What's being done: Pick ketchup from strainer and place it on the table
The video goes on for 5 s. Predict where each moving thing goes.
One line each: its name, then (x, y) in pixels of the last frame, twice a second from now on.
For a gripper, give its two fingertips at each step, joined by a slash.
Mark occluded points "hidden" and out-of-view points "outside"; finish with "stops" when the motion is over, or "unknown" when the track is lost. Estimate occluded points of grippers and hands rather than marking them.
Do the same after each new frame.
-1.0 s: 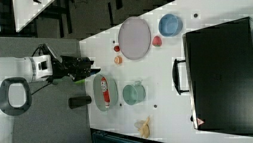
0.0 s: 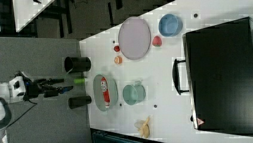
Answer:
red ketchup bottle: (105, 92) (105, 92) (105, 92) (105, 92) (105, 92) (105, 92) (87, 89) (90, 77) (99, 63) (112, 53) (133, 54)
black robot gripper: (64, 80)/(73, 87) (75, 87)/(82, 91) (86, 94)/(92, 95) (99, 96)/(103, 95) (105, 95)/(109, 94) (105, 95)/(109, 94) (89, 93)/(93, 92) (91, 82)/(96, 82) (100, 68)/(106, 69) (113, 60)/(119, 61) (133, 60)/(139, 61)

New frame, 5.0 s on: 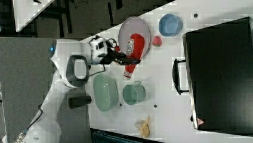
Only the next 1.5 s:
red ketchup bottle: (134, 55) (141, 68) (146, 76) (150, 80)
black robot gripper: (135, 60)/(140, 61) (142, 73)/(147, 74) (141, 74)/(148, 76) (135, 66)/(145, 71)

